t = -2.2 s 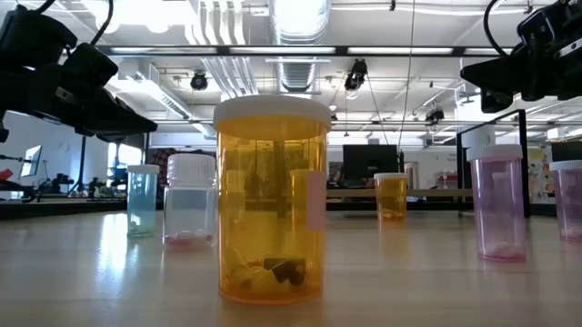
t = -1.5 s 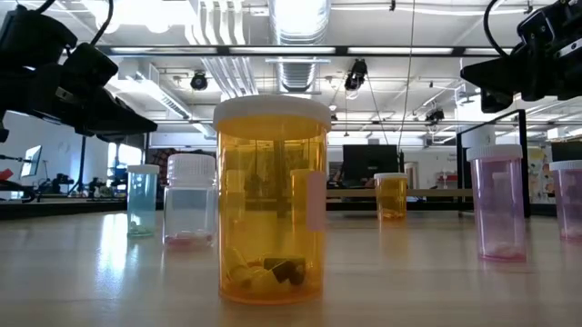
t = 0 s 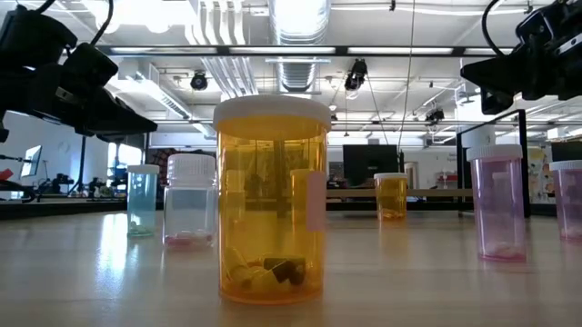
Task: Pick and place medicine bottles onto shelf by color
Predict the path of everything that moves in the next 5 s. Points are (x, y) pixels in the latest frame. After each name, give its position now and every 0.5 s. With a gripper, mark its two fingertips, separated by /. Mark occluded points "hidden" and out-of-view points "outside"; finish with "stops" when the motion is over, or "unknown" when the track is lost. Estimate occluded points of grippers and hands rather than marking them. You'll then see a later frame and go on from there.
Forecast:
amber pill bottle: (391, 196) (391, 196) (391, 196) (391, 196) (391, 196) (391, 196) (391, 196) (391, 196) (391, 196) (383, 182) (371, 160)
robot's right gripper: (460, 91)/(460, 92) (458, 53)/(458, 53) (442, 78)/(441, 78) (413, 105)/(412, 105) (410, 112)/(402, 117) (413, 133)/(398, 135) (405, 159)/(394, 155) (395, 182)/(388, 178) (395, 189)/(390, 186) (384, 167)/(381, 166) (371, 154)/(378, 154)

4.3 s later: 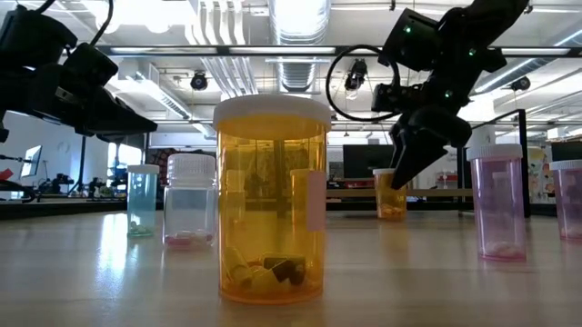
amber pill bottle: (390, 194) (373, 163) (376, 170) (381, 174) stops
robot's right gripper: (393, 184)/(389, 181) (367, 148)/(371, 148) (375, 167)/(383, 168) (379, 168)/(385, 168) (380, 165)/(388, 165) (412, 132)/(420, 134) (424, 125)/(423, 138) (433, 127)/(416, 141) (361, 161)/(351, 172) (312, 184)/(307, 191) (303, 179)/(299, 184)

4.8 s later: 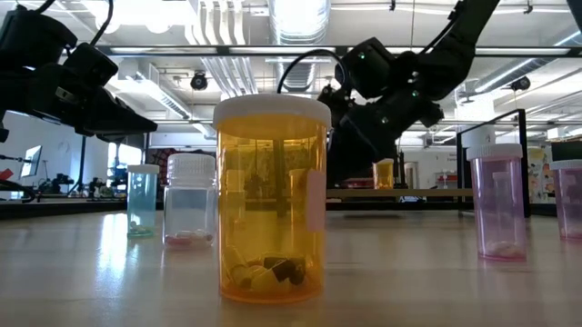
amber pill bottle: (383, 174) (383, 174) (383, 174) (392, 176) (406, 179) (407, 179) (408, 179) (410, 179) (407, 179) stops
amber pill bottle: (307, 197) (312, 171) (320, 164) (322, 168) (317, 173) stops
robot's right gripper: (304, 184)/(299, 188) (306, 170)/(304, 173) (320, 145)/(327, 147) (315, 160)/(324, 164) (311, 161)/(322, 165) (335, 143)/(347, 145) (394, 160)/(408, 158) (395, 185)/(408, 183) (389, 168)/(396, 169) (395, 169)/(401, 170) (391, 181)/(397, 182)

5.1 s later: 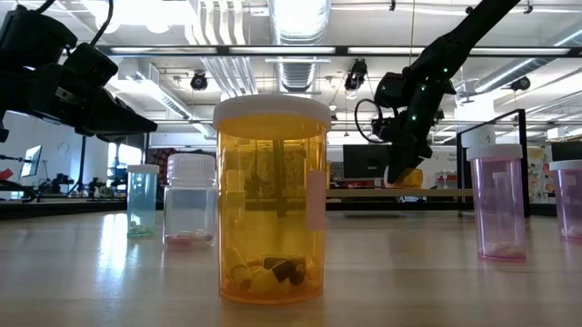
amber pill bottle: (404, 178) (375, 165) (374, 169) (374, 172) (367, 178) (366, 181) (368, 181) (366, 181) (362, 186) (357, 203) (357, 203)
wooden shelf with black frame: (401, 178) (401, 178) (406, 178) (411, 178) stops
robot's right gripper: (389, 179)/(394, 180) (363, 157)/(369, 161) (363, 162)/(370, 166) (362, 166)/(370, 169) (364, 170)/(373, 173) (369, 176)/(376, 177) (377, 158)/(382, 159) (366, 167)/(378, 170) (365, 171)/(376, 177) (368, 169)/(374, 175) (365, 183)/(379, 185)

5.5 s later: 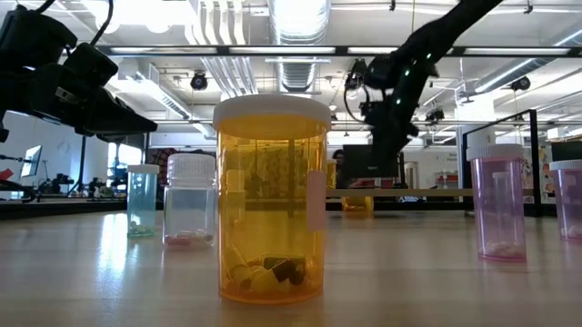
teal pill bottle: (502, 196) (502, 196) (502, 196) (502, 196) (479, 198) (469, 198) (468, 197) (447, 174) (426, 160) (420, 168) (418, 174)
robot's right gripper: (376, 158)/(386, 158) (409, 127)/(417, 131) (472, 130)/(466, 140) (507, 166)/(491, 165) (500, 181)/(483, 178) (473, 202)/(461, 196) (465, 199)/(460, 195) (448, 178)/(446, 177) (411, 152)/(413, 152) (413, 168)/(417, 167) (413, 173)/(417, 172)

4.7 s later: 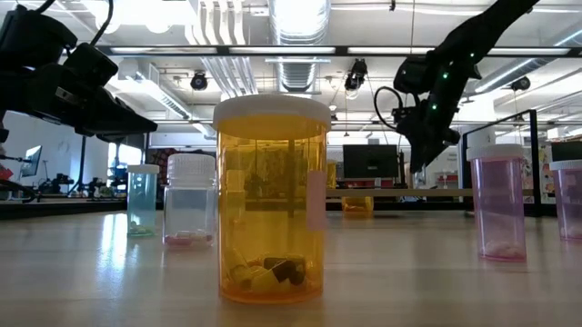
amber pill bottle with pink label: (272, 198) (272, 198) (272, 198) (272, 198) (272, 198) (272, 198) (272, 198) (262, 198) (218, 198) (205, 198) (205, 198)
robot's right gripper: (413, 170)/(417, 169) (411, 173)/(418, 172) (406, 131)/(415, 131) (411, 107)/(408, 114) (410, 118)/(400, 125) (401, 120)/(367, 147) (381, 98)/(329, 126) (350, 103)/(289, 134) (310, 150)/(258, 167) (299, 111)/(239, 138) (207, 131)/(181, 152)

